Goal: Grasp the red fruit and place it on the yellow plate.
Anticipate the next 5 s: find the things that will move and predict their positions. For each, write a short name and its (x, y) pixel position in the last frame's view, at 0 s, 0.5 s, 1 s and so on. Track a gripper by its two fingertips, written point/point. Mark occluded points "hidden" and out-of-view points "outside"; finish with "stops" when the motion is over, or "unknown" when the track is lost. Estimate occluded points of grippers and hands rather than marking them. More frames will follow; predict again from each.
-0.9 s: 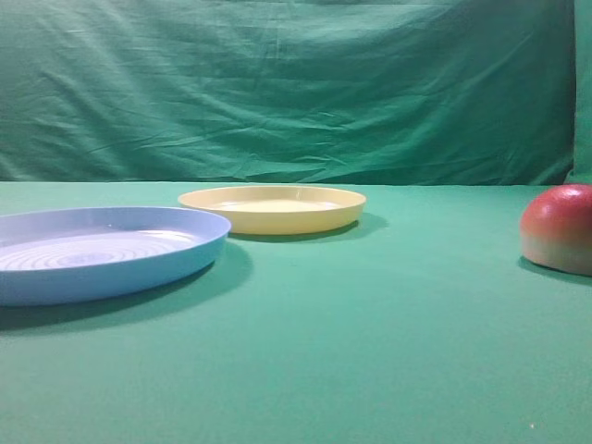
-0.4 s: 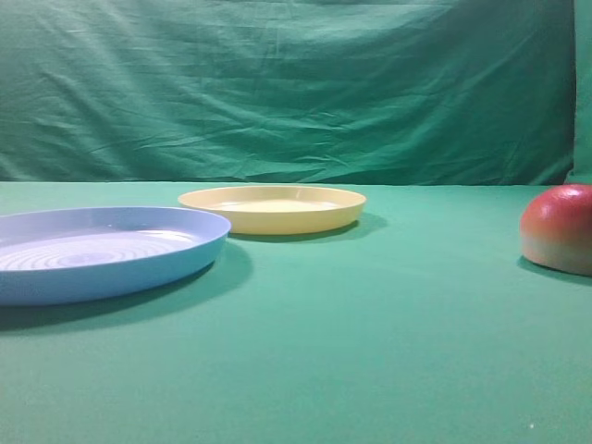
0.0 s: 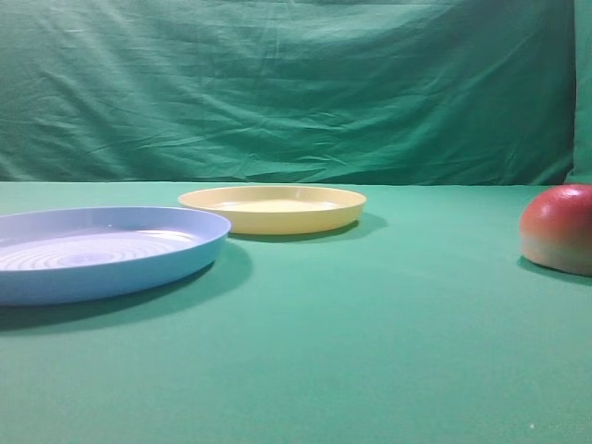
red fruit: (574, 229) (574, 229) (574, 229) (574, 229) (574, 229) (574, 229) (574, 229) (574, 229) (557, 208) (468, 130) (315, 130)
black robot gripper: outside outside outside outside outside outside (561, 129)/(590, 125) (537, 195)/(590, 189) (516, 219)/(585, 205) (443, 146)/(505, 127) (291, 142)/(347, 126)

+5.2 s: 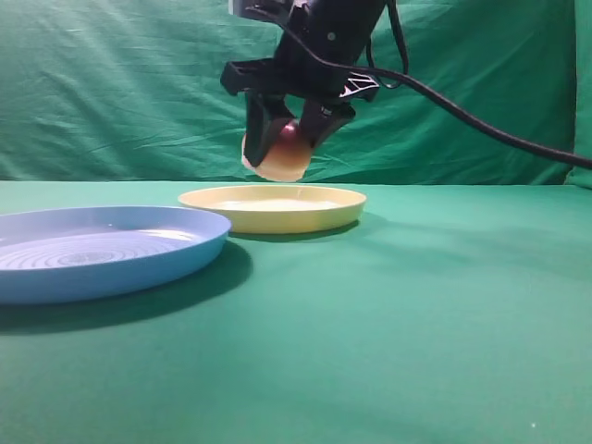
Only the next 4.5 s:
red fruit: (277, 152) (259, 189) stops
black robot gripper: (253, 165)/(308, 149) (251, 135)/(312, 125) outside outside outside outside outside outside outside outside

